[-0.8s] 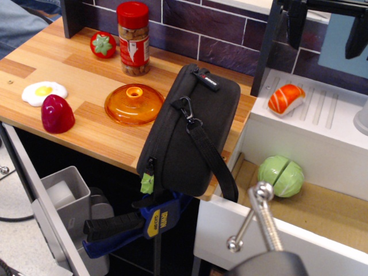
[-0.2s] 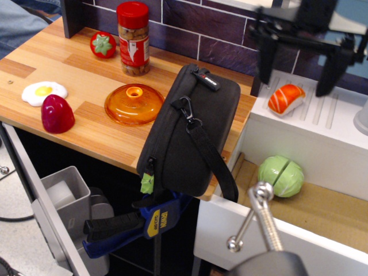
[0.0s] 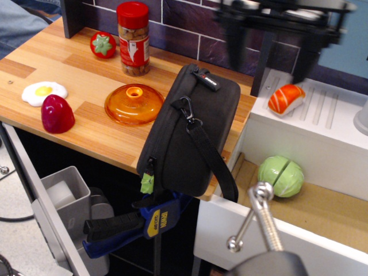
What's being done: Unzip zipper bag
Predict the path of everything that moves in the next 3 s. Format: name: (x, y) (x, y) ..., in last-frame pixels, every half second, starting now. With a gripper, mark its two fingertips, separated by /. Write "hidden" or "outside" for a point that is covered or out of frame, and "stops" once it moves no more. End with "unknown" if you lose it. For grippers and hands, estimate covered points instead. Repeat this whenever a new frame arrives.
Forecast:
green zipper pull tab: (148, 179) (148, 179) (148, 179) (148, 179) (149, 176) (151, 173) (152, 171)
black robot gripper: (235, 69)/(297, 82) (164, 121)/(219, 138) (121, 156)/(171, 175) (118, 167)/(166, 187) (126, 169)/(161, 183) (137, 169)/(158, 175) (144, 169)/(155, 171)

